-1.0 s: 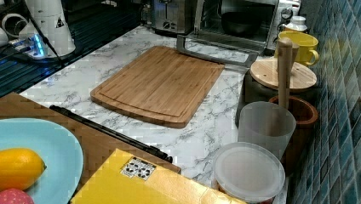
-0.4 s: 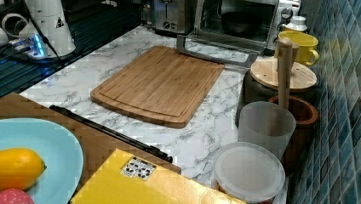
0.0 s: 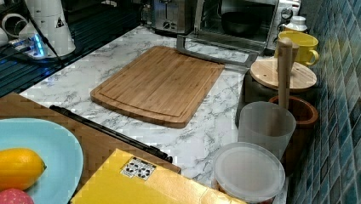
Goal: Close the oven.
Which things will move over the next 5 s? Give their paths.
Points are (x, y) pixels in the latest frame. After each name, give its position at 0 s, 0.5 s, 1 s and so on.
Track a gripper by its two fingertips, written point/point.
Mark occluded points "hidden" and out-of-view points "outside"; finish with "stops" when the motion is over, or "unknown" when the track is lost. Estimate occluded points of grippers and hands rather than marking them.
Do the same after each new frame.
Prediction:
toaster oven door: (221, 50) (221, 50) (221, 50) (221, 50) (221, 50) (221, 50) (221, 50) (221, 50) (221, 49) (223, 45) (225, 41)
robot gripper: outside outside (202, 44)/(187, 42) (205, 55)/(191, 53) (206, 57)/(191, 55) (206, 58)/(189, 54) (204, 56)/(187, 52) (201, 54)/(185, 49) (202, 51)/(187, 46) (208, 46)/(195, 43) (213, 41)/(203, 39)

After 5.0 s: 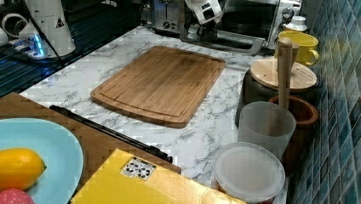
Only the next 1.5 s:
toaster oven door: (225, 41) (228, 31) (232, 24) (235, 19)
robot gripper: (213, 41)/(203, 39) (219, 28)/(212, 26) (222, 20)/(218, 19) outside

